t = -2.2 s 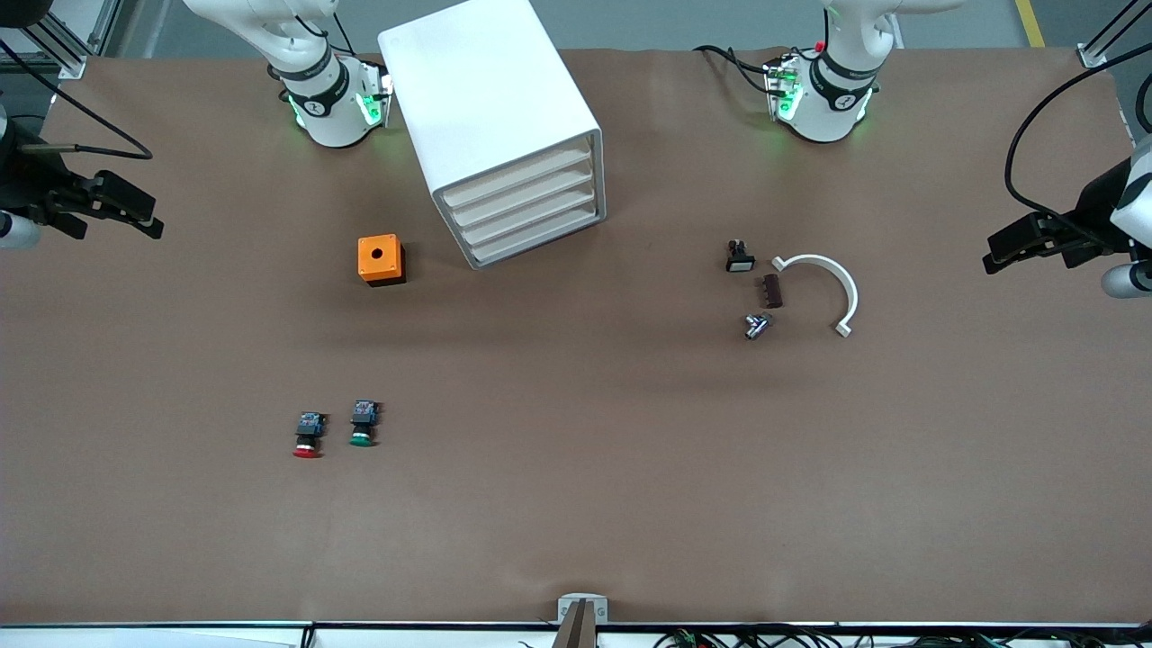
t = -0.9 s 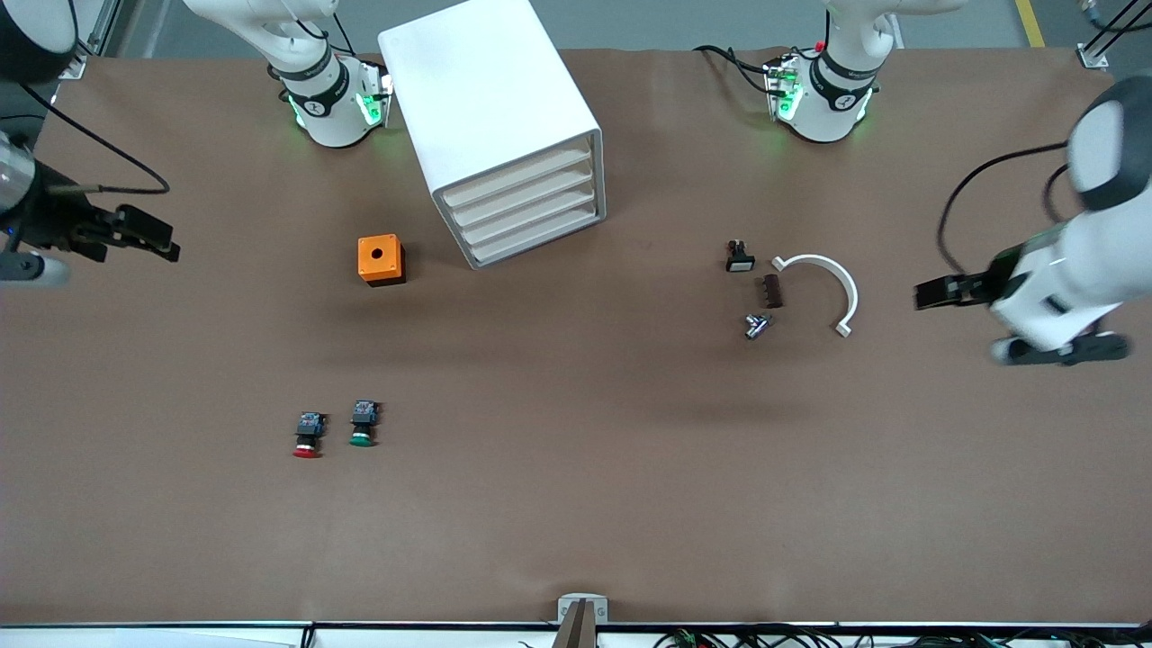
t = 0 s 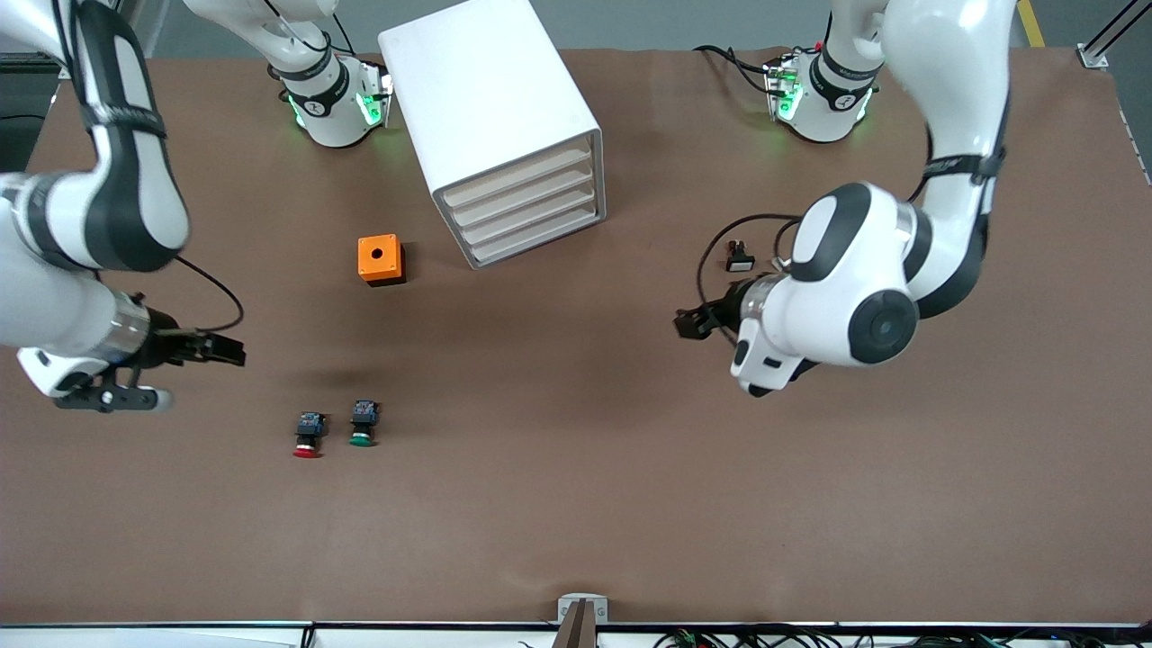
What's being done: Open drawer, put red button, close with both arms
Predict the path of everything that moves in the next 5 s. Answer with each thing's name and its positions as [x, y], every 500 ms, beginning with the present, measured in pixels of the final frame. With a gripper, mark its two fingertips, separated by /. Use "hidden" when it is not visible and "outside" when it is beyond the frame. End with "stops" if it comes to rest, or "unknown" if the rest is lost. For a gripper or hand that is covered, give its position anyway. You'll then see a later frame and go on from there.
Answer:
red push button: [310, 434] [310, 434] [310, 434] [310, 434] [311, 431] [323, 409] [335, 388] [346, 368] [349, 361] [368, 352] [432, 312]
white drawer: [497, 153] [497, 153] [497, 153] [497, 153] [497, 153] [497, 153] [497, 153] [497, 153] [499, 157] [515, 186] [528, 208]
robot's left gripper: [682, 314]/[730, 289] [615, 341]/[638, 290] [594, 316]/[596, 270] [575, 254]/[573, 220] [564, 213]/[563, 198] [558, 199]/[557, 184] [553, 187]/[552, 175] [553, 182]/[552, 176] [556, 188]/[555, 182] [569, 217]/[569, 212] [584, 241]/[583, 237]
robot's right gripper: [182, 358]/[239, 358] [236, 392]/[286, 396] [276, 405]/[324, 412] [285, 413]/[329, 420] [302, 420]/[321, 423] [296, 404]/[317, 410] [338, 354]/[359, 365] [351, 340]/[371, 353] [356, 332]/[376, 345] [374, 326]/[393, 340] [448, 282]/[465, 298]

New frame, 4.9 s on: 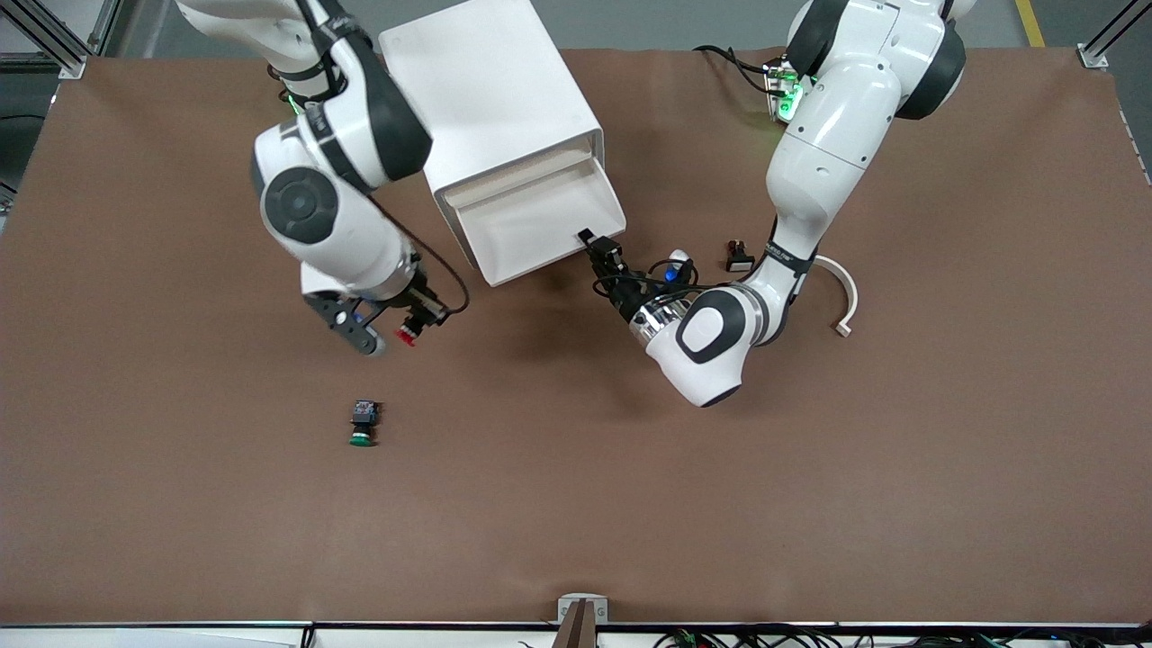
red push button: [412, 326] [491, 272] [536, 243] [560, 234] [565, 239] [565, 238] [565, 238] [565, 238] [565, 238] [565, 238] hidden
white drawer: [526, 203] [535, 221] stops
robot's left gripper: [581, 236]/[581, 232] [590, 256]/[590, 252] [595, 270]/[594, 258] [596, 294]/[605, 262] [611, 326]/[633, 283] [620, 357]/[647, 316] [639, 382]/[673, 345] [621, 386]/[662, 357] [602, 379]/[646, 352] [576, 350]/[621, 326] [551, 321]/[597, 300]
robot's right gripper: [425, 296]/[443, 312] [502, 250]/[518, 267] [543, 225]/[556, 242] [566, 216]/[579, 233] [568, 216]/[588, 244] [503, 239]/[544, 273] [324, 279]/[381, 300] [217, 284]/[279, 295] [130, 278]/[193, 282] [102, 278]/[170, 283] [91, 266]/[160, 272]

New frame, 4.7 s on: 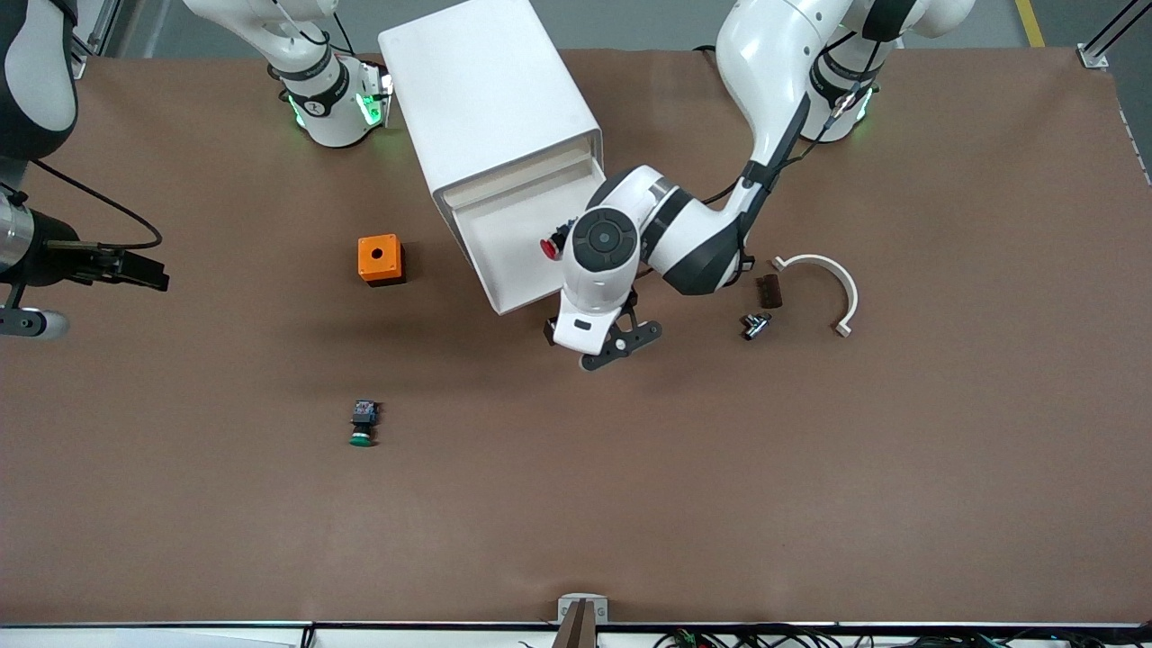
white drawer: [536, 229] [530, 214] [520, 195] [508, 174] [500, 160] stops
robot's left gripper: [564, 337]/[610, 314] [541, 304]/[586, 283] [528, 271]/[572, 249] [515, 254]/[557, 230] [507, 243]/[548, 217] [500, 234]/[539, 207] [499, 233]/[537, 205] [501, 247]/[540, 218] [527, 263]/[574, 232] [650, 198]/[710, 176] [820, 193]/[886, 179]
robot's right gripper: [94, 277]/[163, 283] [86, 257]/[156, 264] [69, 241]/[140, 248] [65, 217]/[135, 222] [67, 209]/[136, 214] [63, 214]/[134, 218] stops

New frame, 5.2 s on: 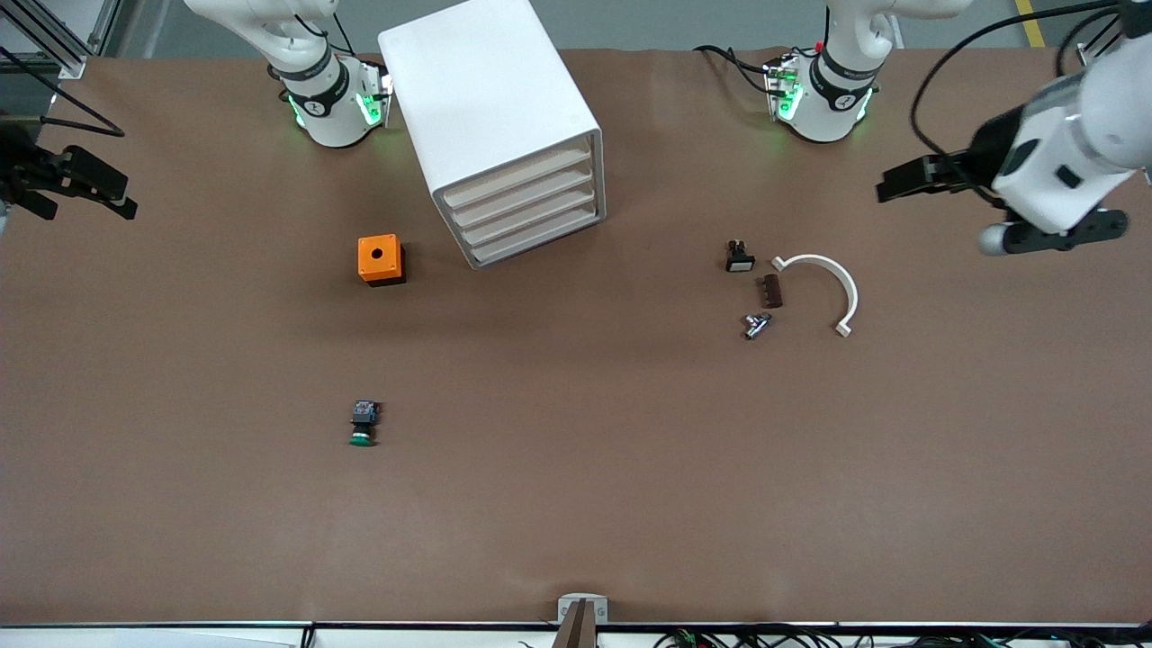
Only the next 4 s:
robot's left gripper: [884, 195]/[949, 187] [985, 198]/[1050, 196] [973, 235]/[1037, 231] [988, 241]/[1059, 238] [989, 269]/[1064, 268] [978, 274]/[1051, 273] [979, 275]/[1051, 272] [967, 263]/[1037, 259] [965, 264]/[1034, 259]

